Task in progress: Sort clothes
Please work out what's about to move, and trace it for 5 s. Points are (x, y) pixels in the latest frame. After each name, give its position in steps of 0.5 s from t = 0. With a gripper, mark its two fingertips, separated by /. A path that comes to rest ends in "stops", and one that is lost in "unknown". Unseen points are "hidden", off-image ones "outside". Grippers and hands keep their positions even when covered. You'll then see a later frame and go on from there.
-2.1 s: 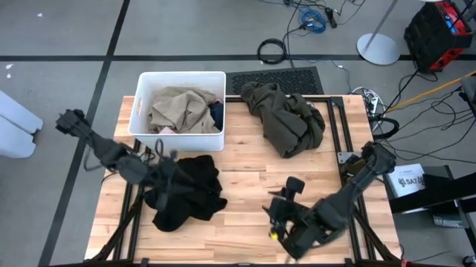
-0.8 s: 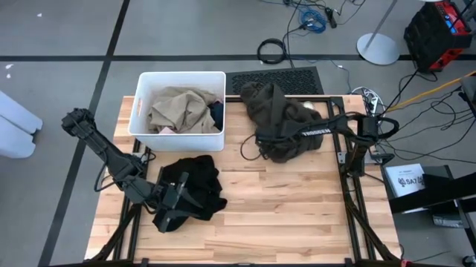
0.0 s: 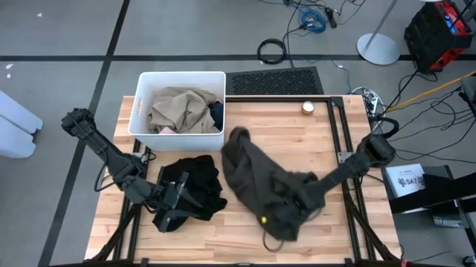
dark olive sweater: (266, 184) (263, 206) (267, 209) (269, 210) (269, 210) (269, 210) (269, 210) (274, 206) (276, 204) (273, 206) (273, 206)
robot's left gripper: (203, 208)/(199, 217) (203, 208)/(200, 217) (203, 208)/(199, 216) (203, 208)/(199, 216) (203, 208)/(199, 216) (202, 208)/(199, 216) (202, 208)/(199, 216) (203, 204)/(201, 212) (217, 208)/(215, 216) (250, 201)/(249, 210) (257, 192)/(257, 202)
robot's right gripper: (279, 224)/(279, 223) (277, 244)/(278, 241) (271, 236)/(274, 227) (265, 225)/(268, 216) (246, 187)/(251, 180) (251, 179)/(257, 173) (259, 179)/(259, 179) (270, 180)/(270, 179) (294, 198)/(294, 198) (291, 206)/(291, 206) (293, 208)/(293, 208)

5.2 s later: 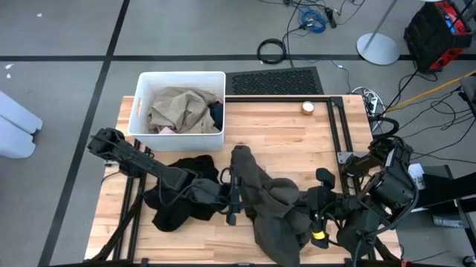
dark olive sweater: (272, 206) (272, 206) (271, 207) (269, 206) (265, 196) (262, 187) (258, 181) (255, 195) (252, 209) (246, 212) (241, 207)
robot's left gripper: (259, 189)/(258, 203) (262, 195)/(258, 211) (266, 195)/(262, 211) (268, 200)/(267, 204) (259, 162)/(259, 162) (245, 114)/(246, 115) (238, 169)/(237, 170) (222, 209)/(222, 210) (200, 236)/(199, 236) (171, 247)/(170, 248) (167, 245)/(167, 246)
robot's right gripper: (293, 208)/(293, 208) (293, 209)/(293, 209) (289, 213)/(289, 213) (280, 206)/(280, 206) (291, 132)/(291, 132) (297, 92)/(297, 92) (295, 146)/(295, 146) (287, 234)/(287, 233) (280, 241)/(279, 230) (275, 222)/(273, 211) (267, 203)/(267, 196)

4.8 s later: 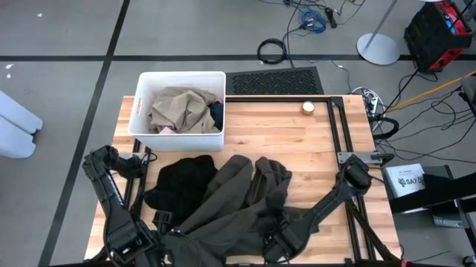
dark olive sweater: (242, 214) (240, 198) (237, 182) (238, 171) (246, 180) (233, 205) stops
robot's left gripper: (167, 246)/(166, 247) (171, 242)/(170, 243) (177, 212)/(177, 213) (175, 127)/(175, 127) (176, 202)/(175, 203) (165, 223)/(165, 224) (164, 237)/(163, 244) (205, 252)/(204, 261) (244, 237)/(243, 246) (246, 226)/(246, 238) (241, 220)/(240, 235)
robot's right gripper: (272, 213)/(271, 203) (270, 193)/(270, 193) (285, 164)/(285, 164) (310, 104)/(310, 104) (284, 168)/(284, 168) (272, 207)/(272, 207) (269, 203)/(269, 203) (270, 208)/(270, 208) (270, 208)/(270, 208) (271, 210)/(271, 210) (274, 214)/(274, 214)

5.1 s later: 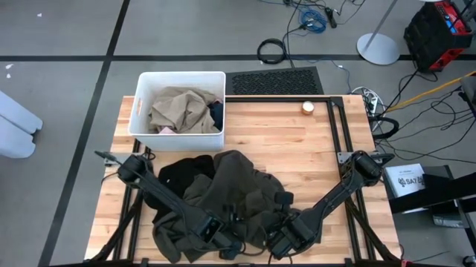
dark olive sweater: (231, 208) (227, 209) (223, 209) (217, 206) (213, 204) (213, 204) (217, 198) (241, 163) (265, 129) (280, 113) (268, 155)
robot's left gripper: (241, 223)/(240, 237) (242, 230)/(241, 233) (229, 226)/(228, 227) (210, 194)/(210, 195) (211, 186)/(211, 187) (210, 186)/(210, 187) (208, 186)/(208, 187) (219, 150)/(219, 151) (214, 85)/(215, 87) (243, 87)/(243, 88) (230, 167)/(230, 168)
robot's right gripper: (273, 214)/(273, 214) (272, 214)/(272, 214) (267, 213)/(267, 207) (274, 233)/(276, 222) (245, 226)/(246, 216) (230, 221)/(232, 212) (255, 192)/(255, 192) (294, 113)/(294, 113) (348, 40)/(348, 40) (340, 55)/(340, 55) (296, 141)/(296, 141)

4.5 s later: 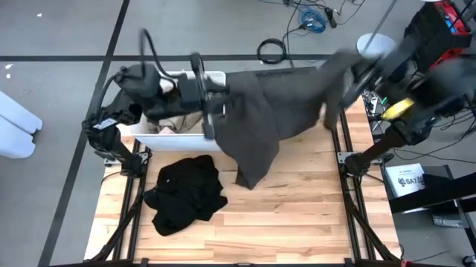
dark olive sweater: (280, 113) (268, 155) (263, 192) (262, 201) (262, 197) (264, 197) (265, 196) (264, 196) (263, 197) (263, 197) (258, 195)
robot's left gripper: (243, 87)/(243, 88) (230, 167)/(230, 168) (215, 227)/(214, 228) (220, 221)/(220, 222) (233, 175)/(233, 176) (232, 164)/(233, 166) (233, 153)/(235, 162) (235, 174)/(234, 184) (238, 196)/(236, 206) stops
robot's right gripper: (340, 55)/(340, 55) (296, 141)/(296, 141) (298, 230)/(298, 230) (299, 238)/(299, 238) (289, 170)/(289, 170) (290, 167)/(290, 167) (287, 164)/(292, 159) (295, 178)/(300, 174) (312, 193)/(319, 190) (311, 199)/(317, 196) (313, 192)/(313, 192)

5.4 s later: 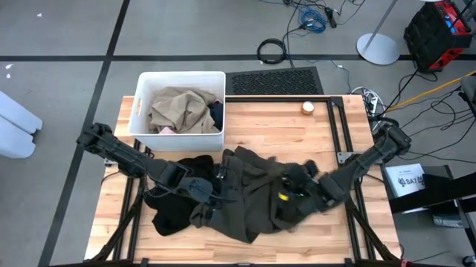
robot's left gripper: (238, 190)/(236, 201) (228, 183)/(228, 194) (228, 181)/(228, 193) (226, 188)/(226, 199) (214, 199)/(214, 210) (219, 205)/(218, 216) stops
robot's right gripper: (280, 176)/(280, 176) (234, 177)/(234, 177) (234, 179)/(235, 177) (235, 184)/(238, 177) (244, 194)/(247, 186) (242, 193)/(246, 183) (238, 185)/(243, 176) (243, 185)/(255, 172) (237, 196)/(250, 183) (236, 200)/(249, 188) (256, 197)/(261, 192)

